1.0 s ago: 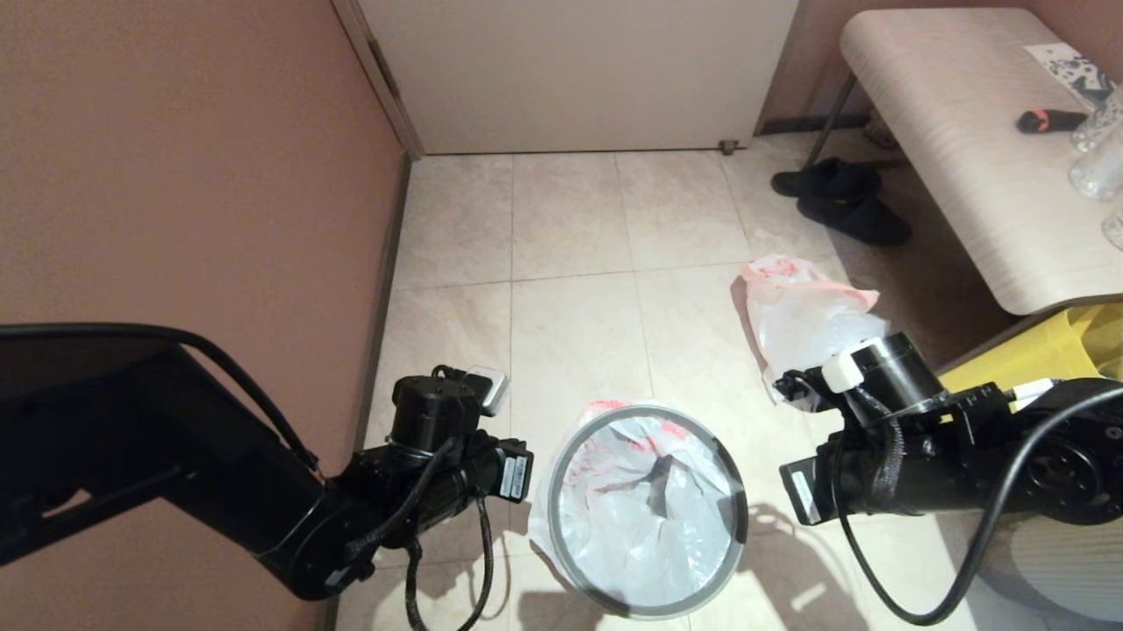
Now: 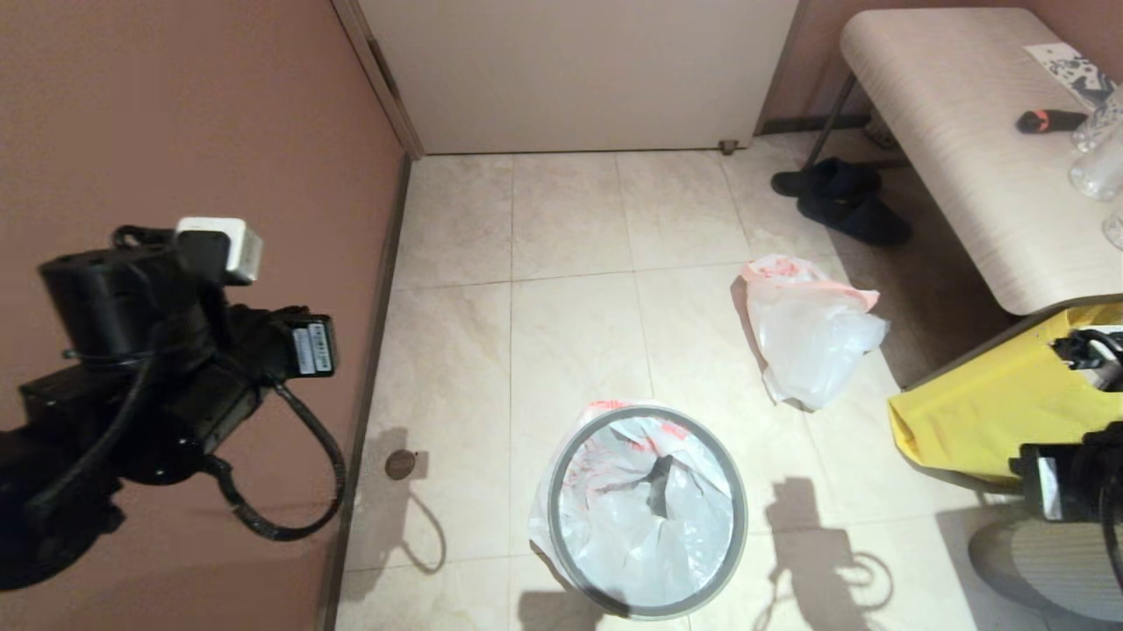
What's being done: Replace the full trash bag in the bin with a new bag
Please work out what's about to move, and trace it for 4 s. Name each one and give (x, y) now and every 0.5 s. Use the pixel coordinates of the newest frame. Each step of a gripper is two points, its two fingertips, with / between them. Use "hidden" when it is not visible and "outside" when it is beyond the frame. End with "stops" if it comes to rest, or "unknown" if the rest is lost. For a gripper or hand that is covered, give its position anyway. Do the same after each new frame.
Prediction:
robot's left gripper: (297, 315)/(299, 315) (122, 359)/(125, 359) outside outside outside outside outside stops
robot's right gripper: (1015, 460)/(1017, 460) outside outside outside outside outside outside stops

